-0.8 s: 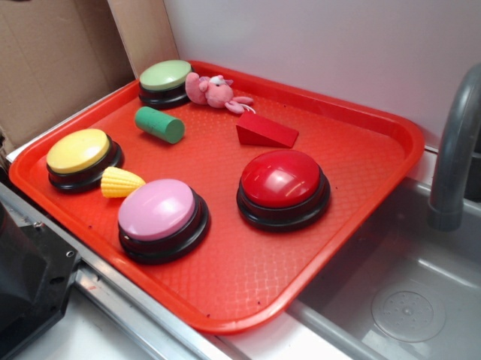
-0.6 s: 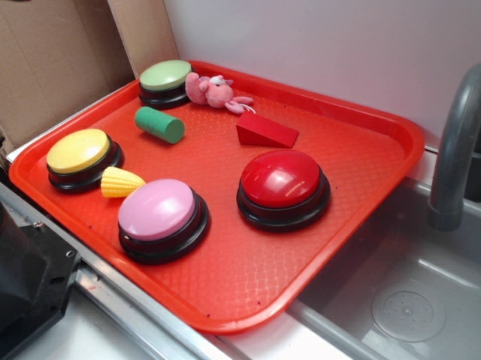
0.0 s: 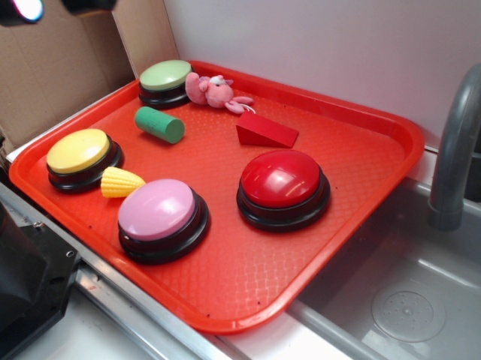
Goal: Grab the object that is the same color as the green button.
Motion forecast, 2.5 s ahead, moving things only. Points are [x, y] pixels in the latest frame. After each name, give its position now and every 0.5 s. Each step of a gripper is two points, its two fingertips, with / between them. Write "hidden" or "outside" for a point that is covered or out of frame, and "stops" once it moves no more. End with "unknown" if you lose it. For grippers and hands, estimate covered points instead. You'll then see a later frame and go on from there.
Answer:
green cylinder block: [159, 124] [159, 124] [163, 122] [169, 117] [170, 118] [160, 87]
robot's right gripper: [39, 25]/[97, 14] [124, 87]/[183, 64] [151, 120]/[198, 98] [154, 139]/[195, 114] [160, 136]/[191, 118] [151, 104]/[190, 97]

